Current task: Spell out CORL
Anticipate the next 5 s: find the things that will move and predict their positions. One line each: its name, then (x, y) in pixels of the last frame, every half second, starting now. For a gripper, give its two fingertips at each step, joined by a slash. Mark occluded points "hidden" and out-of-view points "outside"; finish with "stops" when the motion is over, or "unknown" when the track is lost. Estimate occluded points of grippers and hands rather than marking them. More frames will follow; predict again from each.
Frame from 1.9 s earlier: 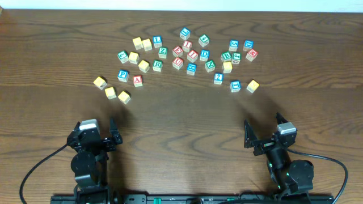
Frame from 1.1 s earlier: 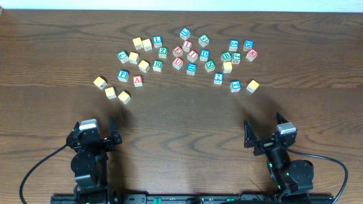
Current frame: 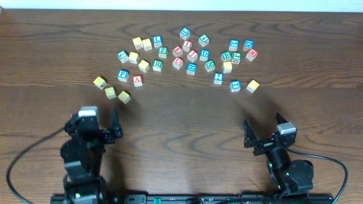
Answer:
robot's left gripper: (83, 109)/(114, 108) (88, 87)/(117, 86) (98, 95)/(123, 91) (97, 88)/(123, 84) (87, 86)/(113, 79) (86, 84)/(114, 78) (95, 92)/(118, 85) (101, 94)/(119, 88) (105, 92)/(119, 88) (103, 91)/(115, 88) (107, 92)/(115, 90)
robot's right gripper: (246, 120)/(274, 114) (246, 120)/(274, 114) (246, 120)/(274, 114) (245, 119)/(274, 112) (237, 76)/(265, 69) (226, 60)/(251, 58) (226, 63)/(247, 62) stops

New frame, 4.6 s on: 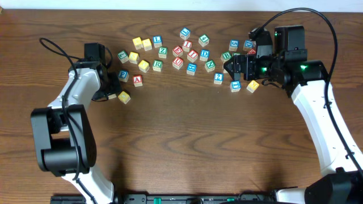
yellow C block: (111, 93) (112, 92) (127, 95) (145, 98) (157, 100) stops
robot's left gripper: (104, 92)/(116, 89) (108, 92)/(114, 90) (108, 76)/(115, 75) (150, 95)/(156, 95) (155, 98)/(161, 98) (154, 98)/(162, 99) (154, 96)/(161, 97) (131, 76)/(141, 74) (119, 94)/(128, 89) (117, 94)/(126, 89) (121, 99)/(129, 94)

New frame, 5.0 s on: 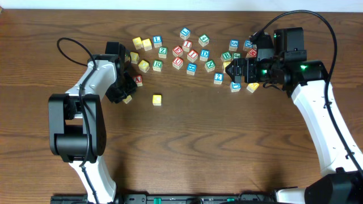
yellow O block: (126, 97) (126, 96) hidden hidden hidden (167, 98) stops
robot's left gripper: (121, 99)/(129, 94) (123, 97)/(129, 94) (147, 83)/(154, 81) (159, 87)/(165, 87) (163, 90)/(170, 90) (164, 93)/(171, 93) (163, 97)/(171, 96) (162, 97)/(171, 96) (152, 71)/(164, 70) (129, 51)/(141, 49) (126, 49)/(138, 48)

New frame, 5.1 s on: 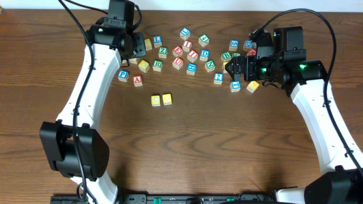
robot's left gripper: (127, 49)/(139, 48) (137, 51)/(148, 50) (137, 51)/(148, 50) (136, 52)/(148, 51) (137, 52)/(149, 52) (142, 53)/(154, 52) (148, 56)/(161, 55) (149, 58)/(163, 58) (151, 61)/(163, 62) (155, 64)/(162, 65) (153, 60)/(160, 61)

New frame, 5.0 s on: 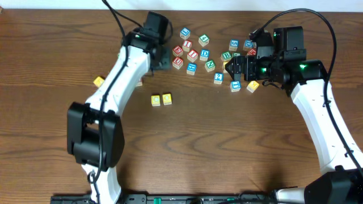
robot's left gripper: (153, 60)/(160, 61) (171, 94)/(178, 94) (173, 93)/(180, 92) (171, 95)/(178, 94) (175, 88)/(182, 88) (177, 93)/(184, 92) (176, 92)/(187, 91) (172, 50)/(185, 50) outside (141, 25)/(156, 22) (152, 36)/(166, 34)

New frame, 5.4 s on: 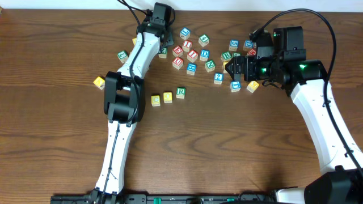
blue L block: hidden hidden hidden (167, 61) (181, 82) (193, 89) hidden hidden hidden hidden (195, 94)
robot's left gripper: (154, 40)/(165, 38) (155, 39)/(161, 38) (151, 28)/(158, 27) (167, 53)/(175, 54) (177, 79)/(184, 79) (191, 86)/(198, 86) (190, 89)/(196, 89) (193, 90)/(199, 90) (192, 90)/(201, 91) (188, 85)/(198, 85) (143, 63)/(155, 62)

